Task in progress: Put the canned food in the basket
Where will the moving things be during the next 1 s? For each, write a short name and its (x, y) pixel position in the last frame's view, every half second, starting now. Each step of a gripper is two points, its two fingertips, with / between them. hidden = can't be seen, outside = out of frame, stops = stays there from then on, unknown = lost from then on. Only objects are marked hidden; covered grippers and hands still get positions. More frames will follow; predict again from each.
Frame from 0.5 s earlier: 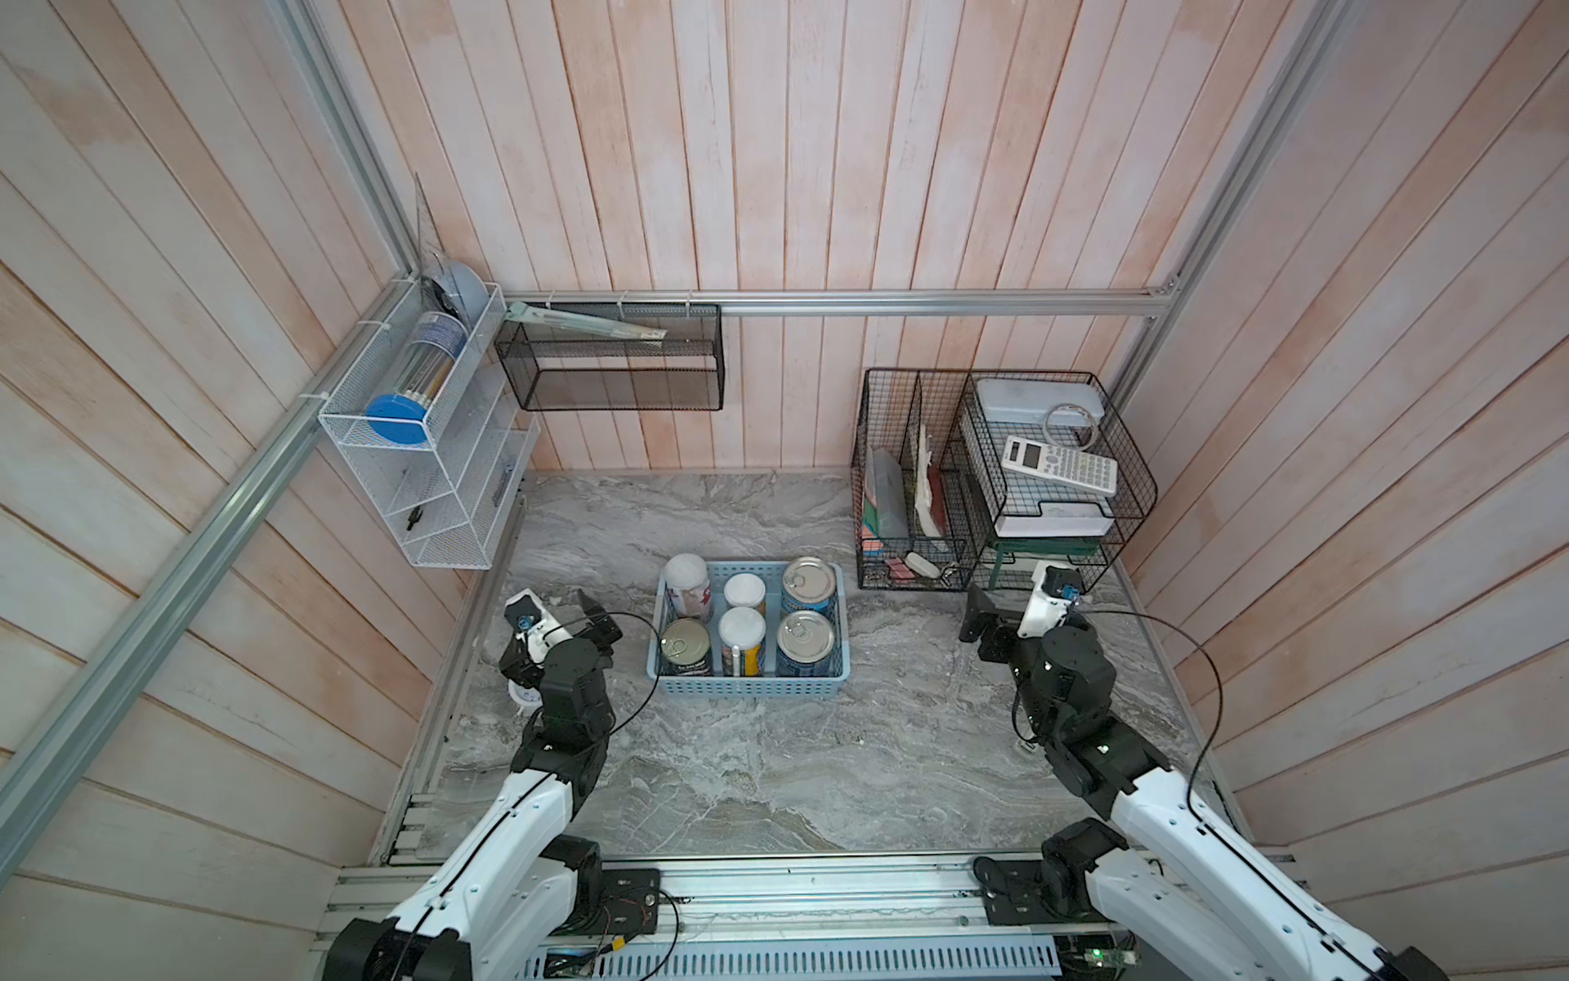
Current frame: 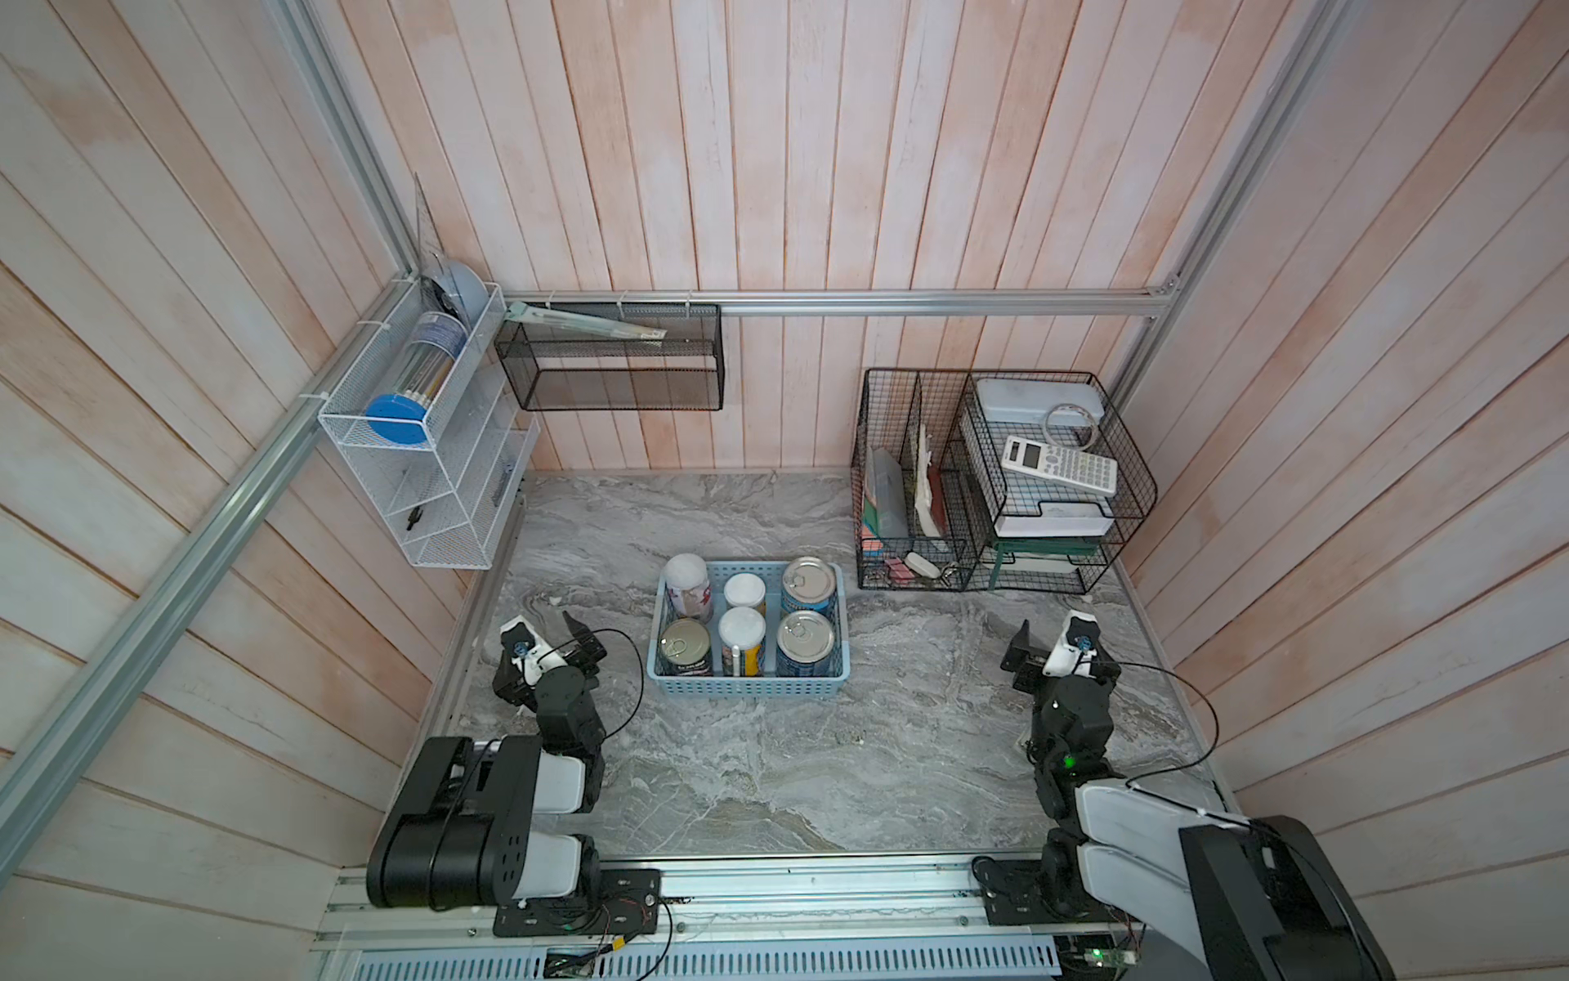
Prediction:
robot's left gripper: (509, 650)/(566, 615) (530, 608)/(589, 583) (531, 610)/(590, 586)

